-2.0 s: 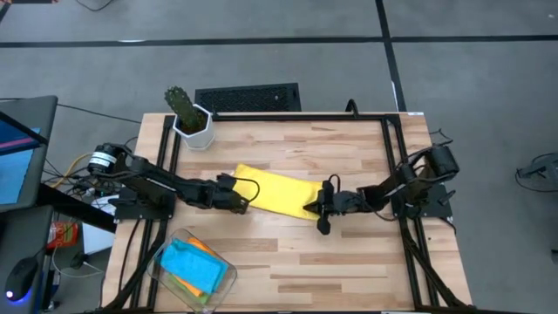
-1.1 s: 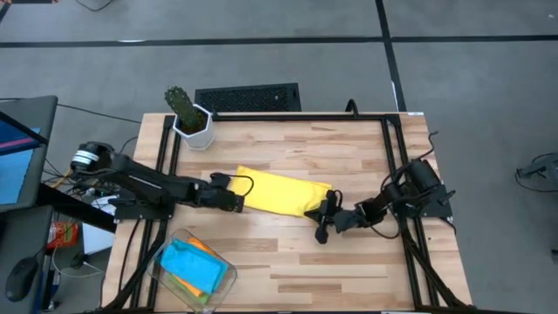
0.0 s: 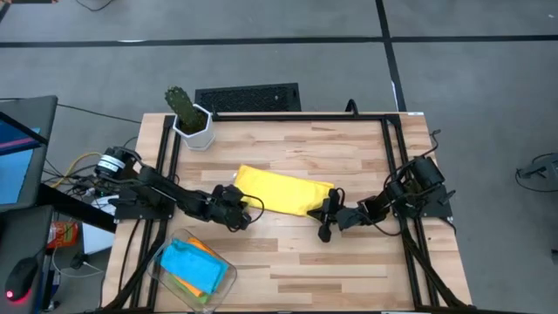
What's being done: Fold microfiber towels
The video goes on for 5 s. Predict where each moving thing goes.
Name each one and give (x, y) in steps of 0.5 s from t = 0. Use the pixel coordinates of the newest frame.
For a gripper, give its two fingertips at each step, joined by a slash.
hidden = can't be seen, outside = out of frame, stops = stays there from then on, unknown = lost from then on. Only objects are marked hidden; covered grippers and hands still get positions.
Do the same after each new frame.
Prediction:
robot's left gripper: (242, 204)/(242, 204) (235, 194)/(235, 194) (226, 199)/(226, 199) (230, 198)/(230, 198) (258, 188)/(258, 188) (279, 198)/(279, 198) stops
robot's right gripper: (310, 213)/(310, 212) (310, 215)/(311, 214) (310, 215)/(310, 214) (311, 214)/(311, 213) (331, 220)/(331, 215) (333, 226)/(332, 216) (335, 222)/(335, 219) (324, 217)/(324, 217) (295, 214)/(295, 213) (288, 212)/(287, 209) (286, 211)/(285, 199)

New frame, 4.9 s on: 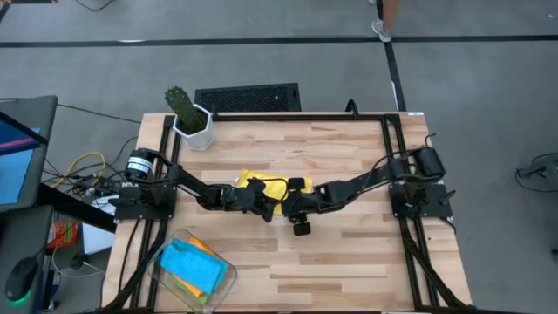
robot's left gripper: (280, 202)/(280, 202) (280, 202)/(280, 202) (270, 197)/(270, 197) (264, 197)/(264, 197) (264, 195)/(264, 195) (264, 194)/(264, 194) (264, 193)/(264, 193) (264, 182)/(264, 182) (250, 185)/(250, 185) (248, 186)/(248, 186) (245, 193)/(245, 193)
robot's right gripper: (285, 213)/(283, 203) (307, 200)/(307, 189) (285, 215)/(285, 205) (279, 211)/(280, 204) (280, 208)/(280, 208) (275, 212)/(275, 212) (275, 214)/(275, 210) (275, 211)/(276, 198) (281, 213)/(281, 211) (276, 213)/(276, 213) (276, 215)/(276, 214)

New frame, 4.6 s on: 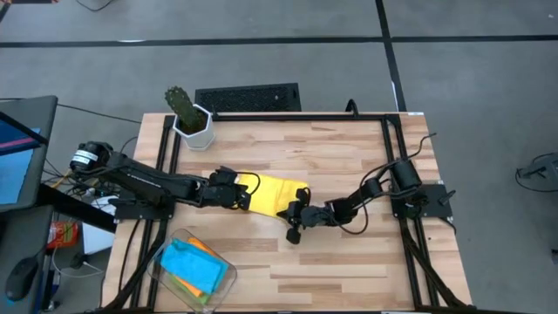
yellow microfiber towel: (270, 196) (270, 196) (270, 196) (269, 196) (270, 196) (272, 196) (275, 197) (284, 199) (290, 199) stops
robot's left gripper: (248, 187)/(248, 187) (243, 194)/(243, 194) (231, 201)/(237, 204) (230, 203)/(237, 205) (238, 207)/(239, 207) (238, 204)/(238, 204) (246, 198)/(246, 198) (263, 199)/(263, 199) (283, 207)/(283, 207) (291, 211)/(291, 211) (294, 210)/(294, 210)
robot's right gripper: (277, 214)/(277, 214) (274, 213)/(274, 212) (278, 208)/(278, 203) (281, 210)/(282, 206) (279, 215)/(279, 214) (281, 215)/(281, 214) (285, 207)/(285, 207) (290, 212)/(290, 212) (296, 208)/(297, 208) (307, 212)/(307, 211) (306, 215)/(306, 215)

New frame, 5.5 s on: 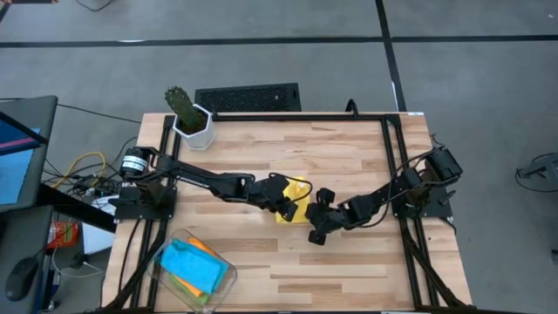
robot's left gripper: (297, 207)/(297, 207) (299, 207)/(300, 207) (305, 213)/(306, 214) (307, 208)/(311, 211) (291, 195)/(295, 199) (280, 189)/(284, 193) (279, 189)/(284, 193) (277, 187)/(282, 191) (270, 200)/(275, 205) (273, 217)/(277, 223) (284, 236)/(285, 236)
robot's right gripper: (306, 215)/(306, 214) (306, 215)/(306, 214) (306, 216)/(306, 214) (312, 215)/(312, 213) (316, 230)/(315, 224) (311, 234)/(307, 222) (307, 226)/(306, 220) (305, 207)/(305, 206) (299, 199)/(299, 199) stops

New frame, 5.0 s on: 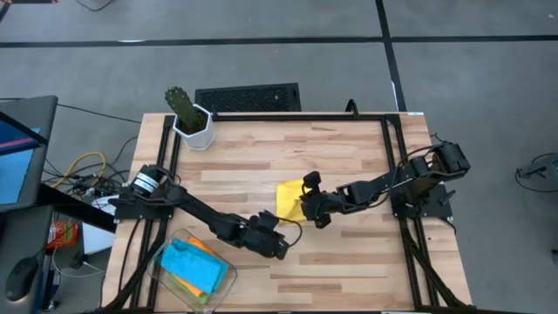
robot's left gripper: (284, 236)/(285, 236) (278, 221)/(278, 221) (285, 231)/(285, 231) (282, 221)/(282, 221) (268, 218)/(268, 218) (297, 233)/(297, 233) (286, 213)/(286, 213) (272, 208)/(272, 208) (275, 209)/(275, 209) (276, 215)/(276, 215) (277, 211)/(277, 211)
robot's right gripper: (300, 198)/(300, 197) (300, 198)/(300, 197) (300, 194)/(300, 193) (300, 194)/(300, 193) (300, 197)/(299, 196) (300, 189)/(300, 188) (303, 192)/(303, 191) (301, 192)/(301, 192) (295, 197)/(295, 196) (298, 211)/(297, 209) (312, 212)/(309, 202)

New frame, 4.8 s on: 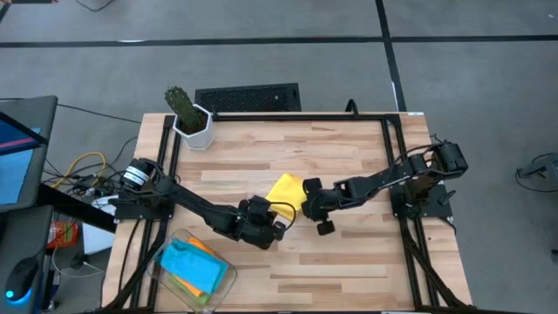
robot's left gripper: (277, 213)/(277, 213) (277, 208)/(277, 208) (277, 209)/(277, 209) (277, 210)/(277, 210) (277, 211)/(277, 211) (279, 218)/(279, 218) (294, 212)/(294, 212) (285, 208)/(285, 208) (284, 232)/(284, 232) (272, 234)/(272, 234) (270, 224)/(270, 224)
robot's right gripper: (304, 215)/(302, 207) (308, 210)/(305, 200) (306, 211)/(303, 203) (306, 203)/(306, 203) (292, 188)/(292, 188) (288, 175)/(288, 175) (290, 173)/(290, 173) (292, 174)/(292, 174) (290, 182)/(290, 182) stops

